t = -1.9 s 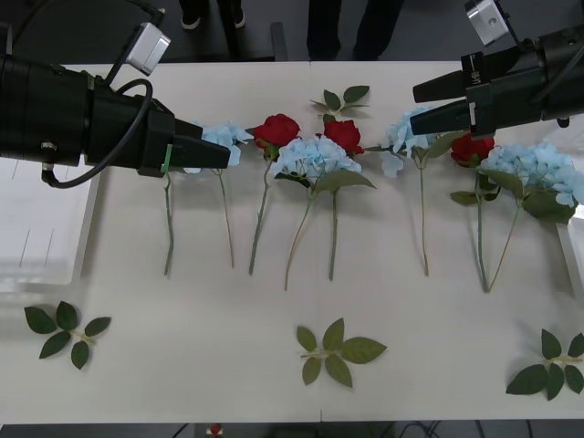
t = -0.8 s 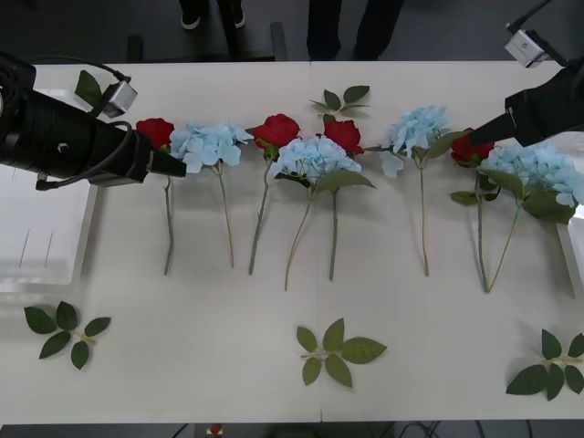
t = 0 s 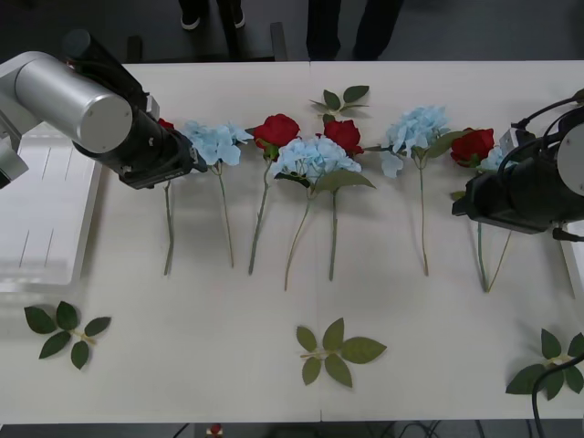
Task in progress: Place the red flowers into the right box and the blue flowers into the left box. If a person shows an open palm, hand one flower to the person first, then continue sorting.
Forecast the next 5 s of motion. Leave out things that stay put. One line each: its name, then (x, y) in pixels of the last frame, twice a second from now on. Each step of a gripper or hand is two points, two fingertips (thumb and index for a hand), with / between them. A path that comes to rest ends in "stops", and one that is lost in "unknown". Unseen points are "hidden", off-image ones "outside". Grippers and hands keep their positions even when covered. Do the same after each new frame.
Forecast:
red rose: (162, 184) (162, 184) (160, 186) (160, 186) (152, 187) (157, 156) (165, 117) (194, 88) (252, 76) (310, 64) (345, 57)
large blue hydrangea: (528, 199) (528, 199) (526, 198) (515, 190) (515, 188) (520, 190) (524, 193) (526, 194) (522, 191) (519, 189) (514, 188)
robot's left gripper: (202, 167)/(156, 182) (176, 172)/(128, 184) (166, 192)/(120, 202) (180, 197)/(140, 207) (157, 199)/(155, 199) (161, 196)/(160, 196) (151, 159)/(151, 159) (197, 99)/(197, 99) (266, 107)/(266, 107) (335, 73)/(335, 72) (347, 68)/(346, 68)
robot's right gripper: (458, 210)/(496, 220) (493, 198)/(531, 215) (542, 200)/(580, 218) (521, 182)/(555, 199) (515, 180)/(548, 201) (498, 177)/(529, 195) (510, 187)/(539, 202) (526, 201)/(527, 201) (538, 177)/(538, 177) (537, 168)/(537, 168) (515, 192)/(525, 197)

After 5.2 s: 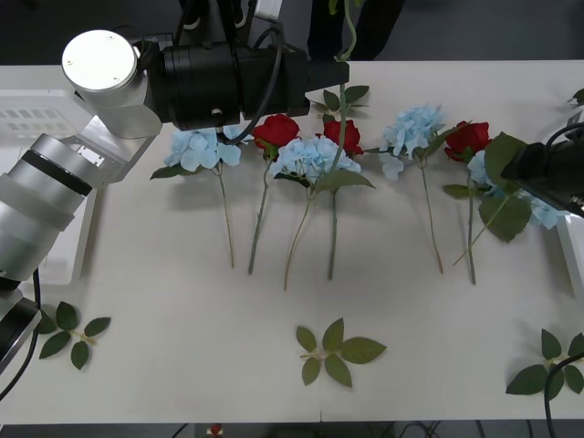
red rose: (346, 57) (346, 57) (347, 57) (347, 57) (345, 57) (344, 57) (342, 58) (373, 59) (473, 38) hidden hidden
large blue hydrangea: (511, 190) (497, 199) stops
robot's left gripper: (347, 68)/(346, 68) (347, 67)/(347, 67) (347, 66)/(347, 66) (348, 65)/(347, 65) (348, 65)/(348, 64) (348, 64)/(348, 64) (348, 64)/(348, 63) (357, 64)/(341, 58) (357, 68)/(333, 59) (253, 141)/(228, 136) (208, 181)/(176, 189)
robot's right gripper: (508, 174)/(533, 189) (488, 108)/(515, 145) (369, 131)/(398, 139) (383, 121)/(396, 129) (341, 148)/(354, 153) (294, 142)/(309, 145) (303, 139)/(304, 139) (310, 133)/(311, 133) (465, 128)/(465, 128) outside outside

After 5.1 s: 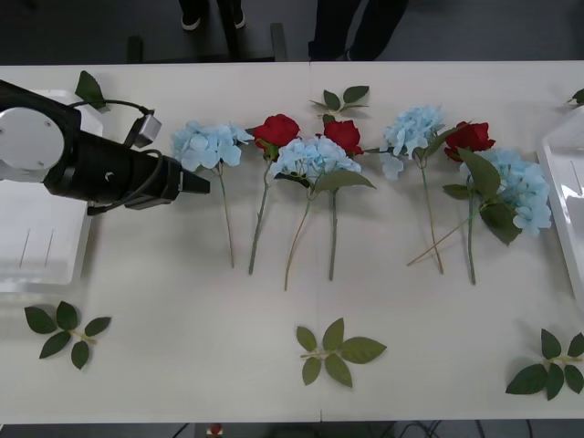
large blue hydrangea: (497, 199) (497, 199) (497, 199) (497, 199) (497, 199) (497, 199) (497, 199) (498, 201) (498, 199) (506, 162) (487, 89)
human hand: outside outside outside outside (270, 77)/(304, 112) (271, 93)/(304, 126) (272, 91)/(305, 122) (273, 89)/(307, 119) (277, 88)/(310, 116) (274, 86)/(307, 115) (274, 82)/(308, 111)
robot's left gripper: (207, 187)/(173, 197) (232, 195)/(192, 210) (246, 196)/(203, 213) (247, 212)/(203, 225) (249, 204)/(205, 215) (233, 203)/(221, 205) (230, 203)/(229, 203) stops
robot's right gripper: outside outside outside (539, 198)/(582, 217) (457, 191)/(494, 220) (441, 206)/(477, 233) (453, 192)/(489, 218) (471, 201)/(501, 224) (477, 205)/(478, 206) (492, 174)/(492, 174) (485, 71)/(486, 71)

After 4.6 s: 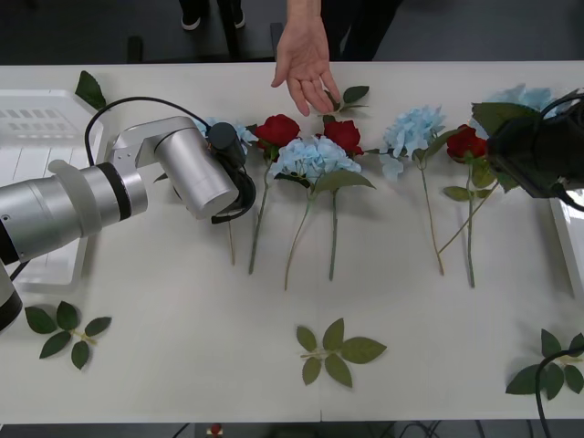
blue hydrangea: (214, 172) (214, 172) (214, 172) (214, 172) (214, 172) (214, 172) (214, 172) (213, 172) (193, 156) (130, 106) (39, 78)
large blue hydrangea: (508, 153) (482, 73) (449, 7) (399, 0) (389, 0) (382, 0) hidden hidden hidden hidden hidden
human hand: (273, 86)/(306, 115) (275, 81)/(308, 109) (295, 73)/(318, 104) (374, 59)/(354, 94) (385, 54)/(378, 65) (375, 46)/(369, 58) outside outside outside outside outside
robot's left gripper: (230, 201)/(230, 202) (230, 201)/(230, 201) (231, 201)/(231, 201) (231, 201)/(231, 201) (231, 201)/(231, 201) (231, 201)/(231, 201) (231, 201)/(231, 201) (231, 201)/(231, 201) (204, 201)/(204, 201) (138, 139)/(138, 139) (37, 122)/(36, 122)
robot's right gripper: (497, 161)/(498, 162) (477, 47)/(478, 47) outside outside outside outside (396, 40)/(457, 31) (459, 137)/(505, 145) (465, 184)/(508, 194) (443, 170)/(484, 178) (454, 187)/(474, 190)

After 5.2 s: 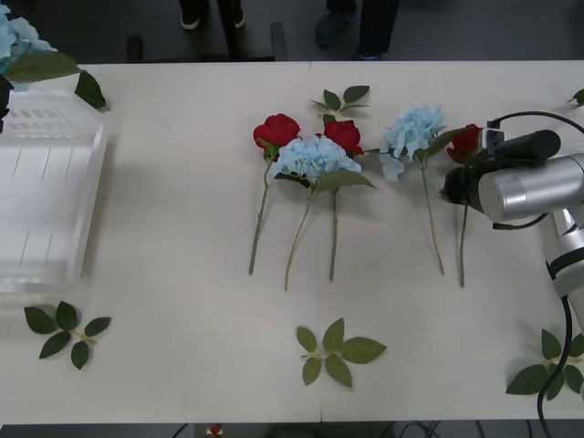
blue hydrangea: (2, 78) (0, 137) (4, 155) (13, 166) (18, 178) stops
blue hydrangea: (420, 168) (422, 169) (422, 169) (422, 169) (422, 169) (422, 169) (422, 169) (422, 169) (421, 169) (424, 155) (428, 120)
red rose with leaves: (468, 190) (491, 164) (582, 146) hidden hidden hidden hidden hidden hidden hidden hidden
robot's left gripper: outside outside outside (9, 184)/outside (45, 184)/outside (126, 144)/(93, 179) (242, 167)/(193, 187) (274, 188)/(227, 205) (296, 188)/(253, 206) (289, 196)/(246, 209) (275, 199)/(259, 204)
robot's right gripper: (462, 189)/(466, 189) (491, 160)/(491, 160) outside outside outside (575, 134)/outside (431, 179)/(463, 176) (404, 186)/(436, 178) (411, 189)/(427, 185) (418, 184)/(418, 184) (425, 114)/(425, 114)

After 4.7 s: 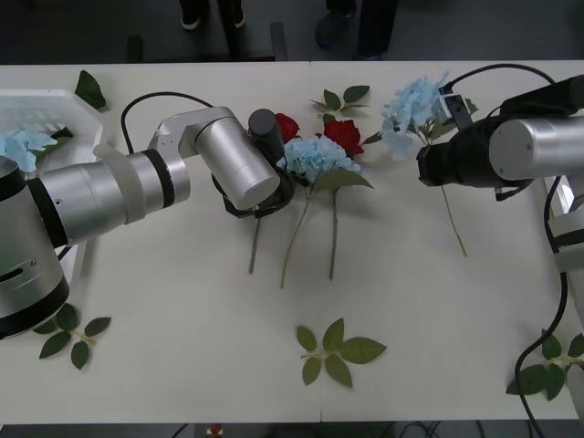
blue hydrangea: (427, 146) (429, 102) (430, 59) (407, 57) (403, 58) (404, 53) stops
robot's left gripper: (287, 196)/(248, 207) (267, 201)/(266, 202) (265, 202)/(265, 202) (279, 198)/(250, 205) (285, 185)/(240, 198) (322, 131)/(281, 152) (368, 144)/(326, 160) (417, 116)/(373, 127) (405, 106)/(364, 119) (426, 129)/(384, 141) (432, 138)/(398, 147)
robot's right gripper: (428, 163)/(428, 163) (418, 92)/(419, 92) (414, 63)/(414, 63) (377, 72)/(377, 72) (380, 70)/(380, 70) (380, 65)/(380, 65) stops

